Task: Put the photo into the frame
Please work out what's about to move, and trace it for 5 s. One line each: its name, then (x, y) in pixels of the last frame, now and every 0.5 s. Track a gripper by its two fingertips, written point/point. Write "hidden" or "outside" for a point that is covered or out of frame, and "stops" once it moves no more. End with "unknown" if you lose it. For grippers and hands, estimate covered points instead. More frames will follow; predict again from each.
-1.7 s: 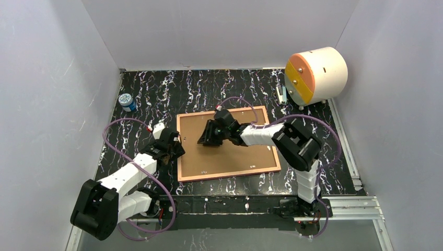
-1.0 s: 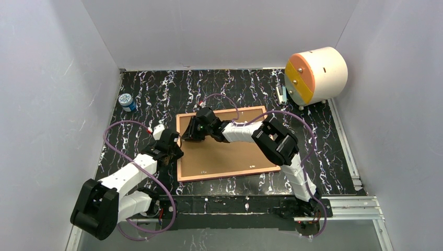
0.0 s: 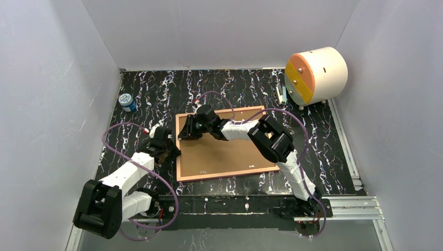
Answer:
wooden picture frame with brown backing: (224, 142) (224, 142) (224, 142) (224, 142) (224, 142) (224, 142) (223, 139) (224, 137) (226, 135) (226, 133) (229, 134)
robot's left gripper: (178, 154)/(180, 152) (178, 154)/(180, 152) (172, 154)/(178, 150) (169, 155)/(179, 149) (188, 171)/(200, 167) (196, 184)/(211, 181) (194, 176)/(206, 172) (194, 175)/(205, 171) (190, 168)/(199, 163) (185, 157)/(194, 153) (186, 144)/(194, 141)
robot's right gripper: (178, 137)/(182, 137) (177, 137)/(180, 138) (184, 127)/(190, 128) (212, 115)/(221, 117) (239, 128)/(250, 132) (252, 127)/(262, 132) (240, 99)/(250, 102) (237, 99)/(248, 100) (244, 106)/(255, 107) (258, 122)/(268, 123) (262, 140)/(271, 143)

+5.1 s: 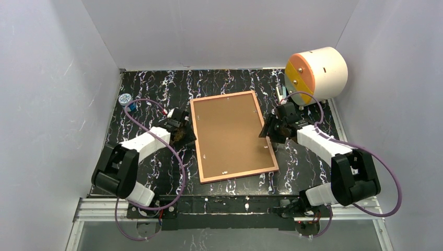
robot's left gripper: (186, 143)/(194, 139) (186, 138)/(195, 132) (193, 135)/(197, 132) (194, 135)/(197, 133) (194, 134)/(196, 133) (194, 134)/(196, 132) (194, 133)/(196, 132) (194, 133)/(196, 132) (189, 133)/(198, 128) (190, 151)/(197, 146) (194, 155)/(198, 153)
robot's right gripper: (260, 135)/(271, 140) (227, 117)/(234, 120) (200, 114)/(204, 115) (196, 114)/(199, 115) (195, 115)/(197, 116) (194, 116)/(196, 117) (192, 117)/(194, 117) (194, 116)/(197, 116) (219, 117)/(224, 119) (217, 155)/(223, 157) (205, 160)/(208, 161)

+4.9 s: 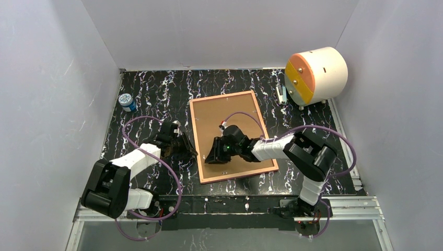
robot's right gripper: (205, 161)/(209, 162) (203, 156)/(206, 157) (201, 157)/(203, 157) (198, 156)/(201, 157) (202, 158)/(206, 158) (199, 156)/(203, 156) (197, 154)/(200, 155) (195, 155)/(198, 155) (206, 159)/(207, 160) (203, 156)/(204, 157) (203, 155)/(204, 156)

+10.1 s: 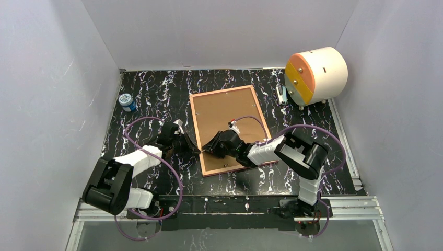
robot's left gripper: (200, 152)/(200, 152) (200, 152)/(200, 152) (200, 152)/(200, 152) (200, 152)/(200, 152) (200, 152)/(200, 152) (200, 152)/(200, 152) (200, 152)/(200, 152) (199, 153)/(199, 153) (187, 155)/(201, 149) (185, 160)/(199, 153) (190, 164)/(199, 159)
robot's right gripper: (203, 147)/(206, 149) (201, 146)/(204, 148) (206, 144)/(209, 146) (205, 141)/(210, 143) (199, 144)/(203, 145) (198, 145)/(202, 146) (197, 146)/(202, 147) (207, 133)/(213, 135) (240, 146)/(249, 148) (242, 154)/(252, 155) (228, 156)/(235, 156)

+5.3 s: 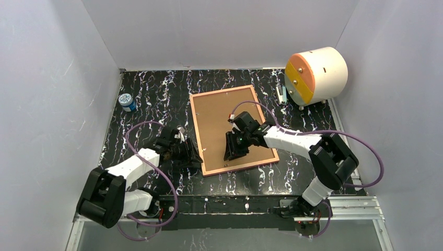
wooden picture frame with brown backing: (230, 128) (230, 128) (230, 128) (230, 128) (230, 128) (230, 128) (230, 128) (230, 128) (230, 128) (227, 126) (222, 124)
robot's left gripper: (196, 165)/(202, 161) (199, 165)/(202, 163) (200, 165)/(202, 163) (200, 165)/(202, 163) (198, 164)/(202, 162) (185, 136)/(193, 133) (163, 125)/(177, 118) (161, 134)/(175, 127) (159, 138)/(173, 130) (174, 149)/(190, 141) (198, 148)/(206, 142)
robot's right gripper: (224, 159)/(229, 159) (221, 161)/(226, 161) (220, 163)/(224, 163) (223, 167)/(227, 167) (218, 156)/(224, 155) (213, 113)/(222, 114) (191, 129)/(202, 127) (194, 135)/(202, 133) (198, 138)/(200, 137) (195, 137)/(198, 136) (189, 124)/(192, 123)

